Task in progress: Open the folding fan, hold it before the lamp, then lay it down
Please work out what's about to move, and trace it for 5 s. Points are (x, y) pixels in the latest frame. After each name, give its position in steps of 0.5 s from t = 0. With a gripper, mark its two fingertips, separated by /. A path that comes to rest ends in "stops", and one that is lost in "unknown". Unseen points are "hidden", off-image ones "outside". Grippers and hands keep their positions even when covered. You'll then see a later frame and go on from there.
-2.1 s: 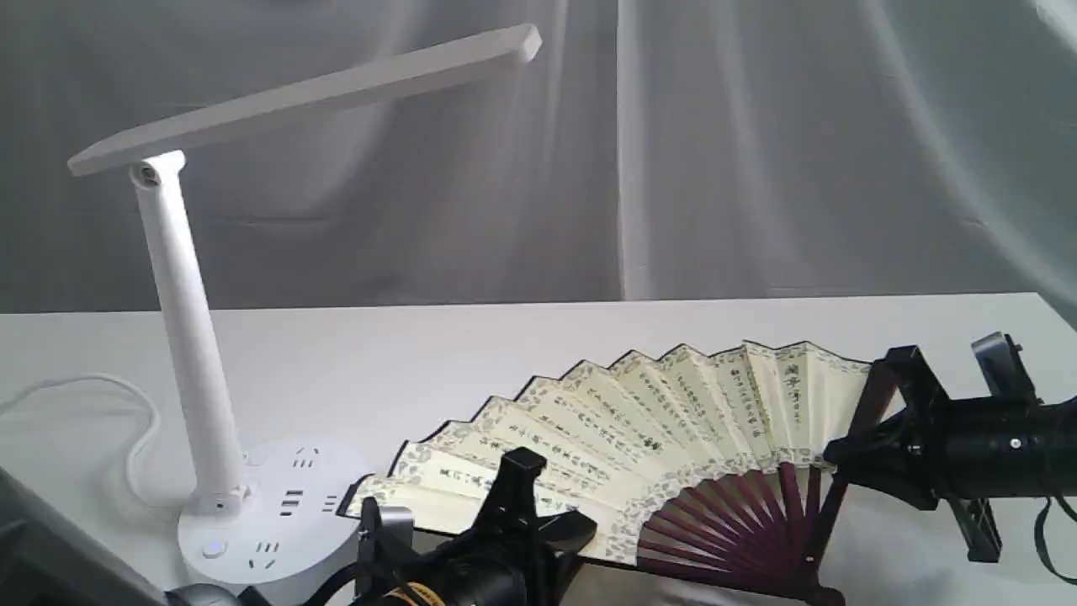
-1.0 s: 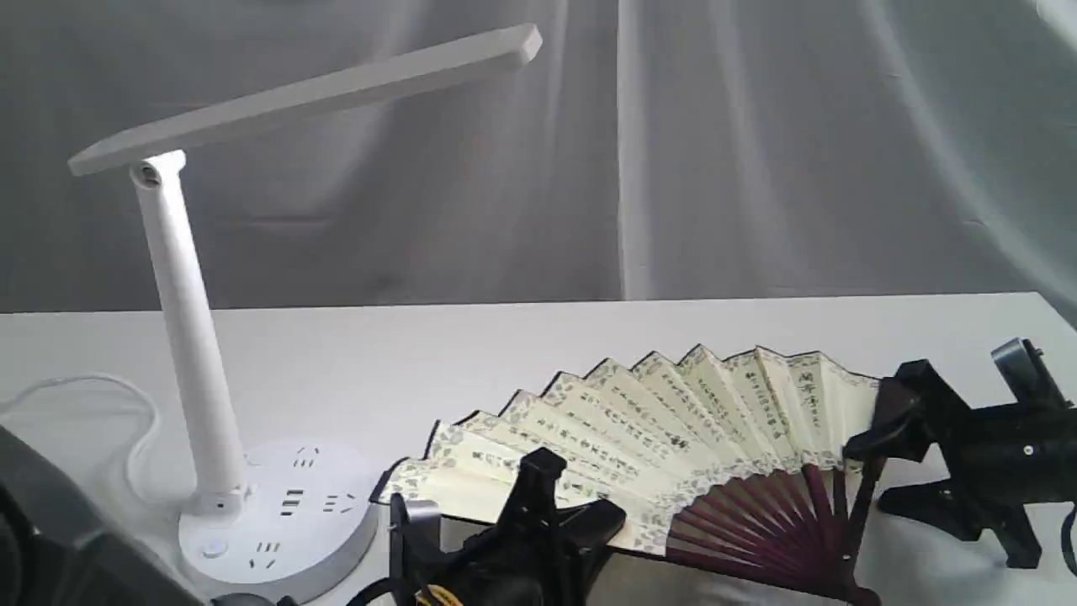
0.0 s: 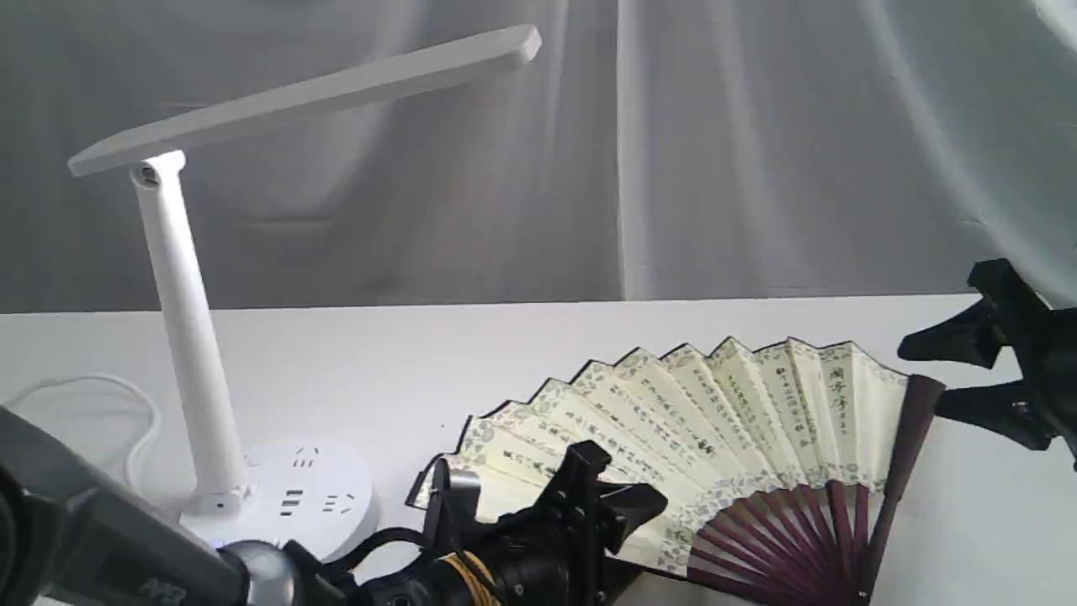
robot's left gripper: (637, 548)/(656, 491) (553, 575)/(601, 522) (565, 513)/(603, 491) (564, 436)/(564, 436) (537, 436)/(537, 436) (226, 64)/(226, 64) outside outside outside outside outside
robot's right gripper: (894, 337)/(928, 389) (893, 332)/(927, 385) (888, 333)/(922, 380) (840, 383)/(885, 402) (822, 474)/(850, 481) (863, 461)/(863, 461) (983, 463)/(983, 463) (1042, 515)/(1042, 515) outside outside outside

